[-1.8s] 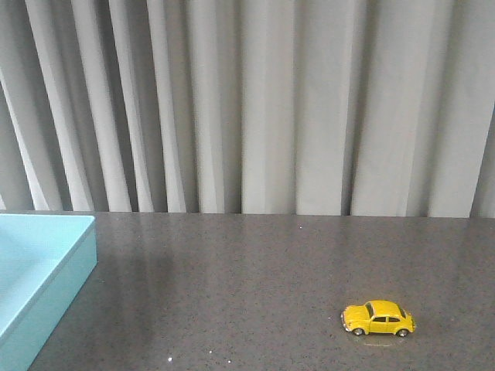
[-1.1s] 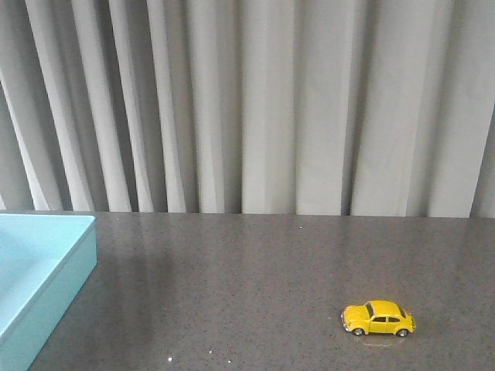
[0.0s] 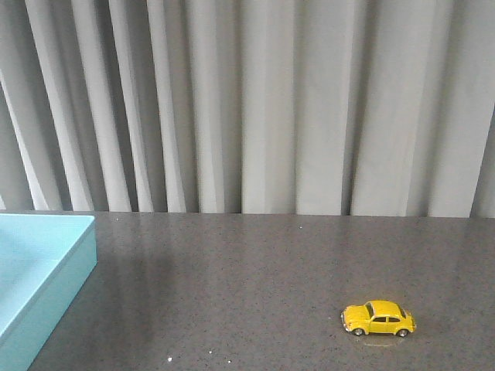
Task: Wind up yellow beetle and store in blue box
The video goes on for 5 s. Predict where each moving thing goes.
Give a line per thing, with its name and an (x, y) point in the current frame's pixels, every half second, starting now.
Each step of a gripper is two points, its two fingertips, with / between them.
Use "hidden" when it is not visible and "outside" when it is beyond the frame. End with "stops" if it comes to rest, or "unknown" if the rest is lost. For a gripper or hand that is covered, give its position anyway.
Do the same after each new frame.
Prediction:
yellow toy beetle car: (378, 318) (378, 318) (378, 318) (378, 318) (378, 318) (378, 318) (378, 318) (386, 319) (406, 321) (425, 322) (465, 324)
robot's right gripper: outside outside outside outside outside (447, 328)/outside (384, 296)/(426, 296) (367, 299)/(400, 299) (364, 311)/(396, 311) (401, 314)/(434, 315) (480, 318)/outside

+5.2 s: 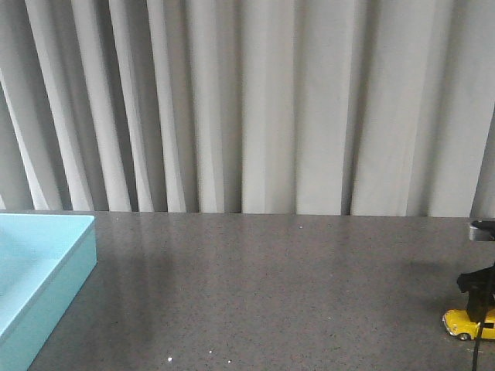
yellow toy beetle car: (483, 325) (421, 319) (193, 305) (156, 302) (122, 299) (114, 298) (114, 298) (114, 298) (113, 300) (126, 274) (74, 231)
robot's left gripper: outside outside outside outside outside (59, 265)/(75, 295) (102, 268)/(110, 294) (117, 277)/(123, 301) (123, 292)/(127, 312) (138, 269)/(143, 288) (94, 210)/(109, 226)
robot's right gripper: (483, 317)/outside (480, 255)/outside (483, 302)/outside outside outside stops

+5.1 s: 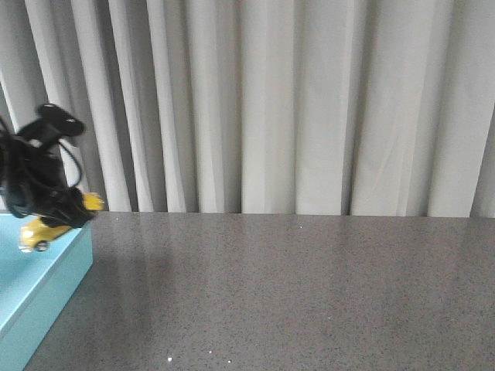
yellow toy beetle car: (61, 222) hidden (1, 291) (3, 294) stops
robot's left gripper: (69, 206)/(87, 220) outside outside/(5, 281) outside/(11, 288) outside outside outside outside outside outside outside

